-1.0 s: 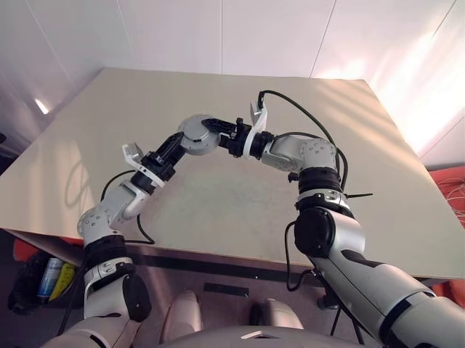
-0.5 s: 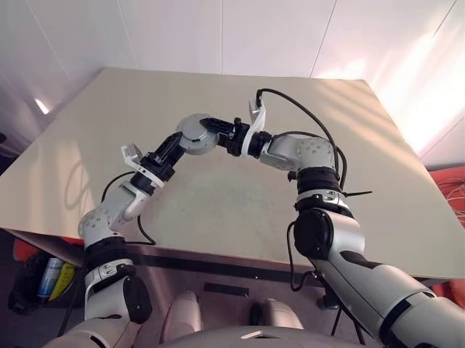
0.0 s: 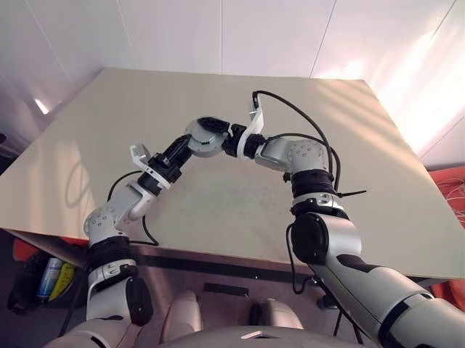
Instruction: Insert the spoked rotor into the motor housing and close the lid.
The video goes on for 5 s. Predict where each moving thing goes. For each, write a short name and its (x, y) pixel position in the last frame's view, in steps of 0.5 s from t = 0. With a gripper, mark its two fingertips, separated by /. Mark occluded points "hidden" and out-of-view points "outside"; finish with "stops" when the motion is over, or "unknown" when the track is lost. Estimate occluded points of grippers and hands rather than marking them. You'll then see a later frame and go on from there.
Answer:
round grey motor housing: (206, 137) (184, 140) (148, 148) (134, 162) (130, 165) (126, 167) (131, 164) stops
left gripper: (190, 134)/(195, 144) (169, 139)/(174, 149) (133, 148)/(138, 158) (113, 162)/(117, 171) (90, 165)/(93, 173) (68, 167)/(70, 175) (168, 166)/(181, 174) (196, 169)/(211, 179) (203, 172)/(219, 185) (206, 175)/(224, 192) (205, 177)/(223, 192)
right gripper: (197, 120)/(205, 137) (211, 127)/(221, 142) (230, 136)/(241, 146) (234, 137)/(243, 145) (234, 139)/(243, 146) (233, 141)/(243, 148) (270, 157)/(285, 146) (272, 172)/(286, 154) (263, 182)/(274, 163) (257, 186)/(270, 164) (258, 186)/(270, 163)

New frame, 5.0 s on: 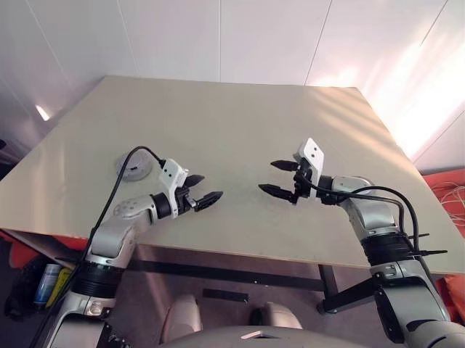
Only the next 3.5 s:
left gripper: (205, 177)/(223, 192) (206, 173)/(225, 188) (206, 170)/(226, 185) (205, 169)/(225, 184) (204, 170)/(224, 185) (203, 170)/(222, 185) stops
right gripper: (258, 186)/(270, 163) (257, 183)/(270, 162) (256, 181)/(270, 160) (255, 180)/(269, 159) stops

